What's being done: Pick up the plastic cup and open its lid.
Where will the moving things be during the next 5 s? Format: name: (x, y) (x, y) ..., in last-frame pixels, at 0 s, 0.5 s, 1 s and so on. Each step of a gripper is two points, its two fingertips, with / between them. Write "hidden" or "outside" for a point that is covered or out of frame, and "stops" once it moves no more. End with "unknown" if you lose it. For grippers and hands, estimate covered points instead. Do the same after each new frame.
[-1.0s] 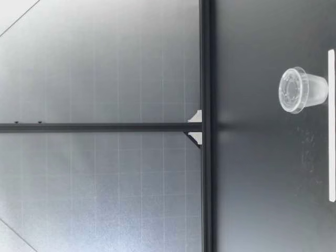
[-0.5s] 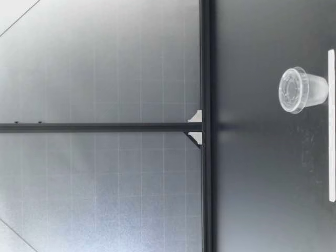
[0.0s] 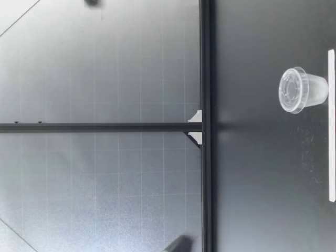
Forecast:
clear plastic cup with lid: (303, 90) (303, 90) (303, 90) (303, 90) (303, 90) (303, 89) (303, 86) (306, 90) (247, 115) (173, 121) (125, 127)
left gripper: (94, 5)/(90, 5) (192, 61)/(186, 62) (232, 79)/(225, 82) (245, 79)/(238, 83) (264, 77)/(256, 82) (286, 75)/(279, 79) (308, 69)/(300, 72) (309, 74)/(301, 77) (130, 60)/(124, 59) (134, 62)/(112, 66) (136, 76)/(102, 80)
right gripper: (190, 239)/(184, 237) (256, 178)/(247, 175) (316, 135)/(288, 139) (323, 113)/(297, 119) (327, 99)/(299, 107) (328, 91)/(299, 101) (330, 85)/(300, 94) (332, 79)/(302, 90) (270, 103)/(247, 111) (187, 107)/(181, 112) (133, 112)/(138, 114)

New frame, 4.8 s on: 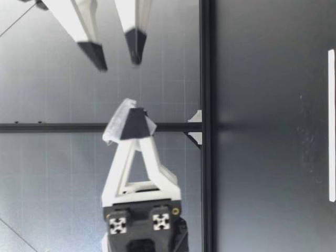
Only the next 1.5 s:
clear plastic cup with lid: (129, 124) (120, 132) (116, 135) (126, 133)
left gripper: (136, 64)/(104, 70) (135, 95)/(100, 95) (127, 112)/(92, 108) (91, 92)/(56, 85)
right gripper: (137, 109)/(142, 112) (126, 116)/(132, 118) (122, 119)/(129, 120) (135, 116)/(142, 118)

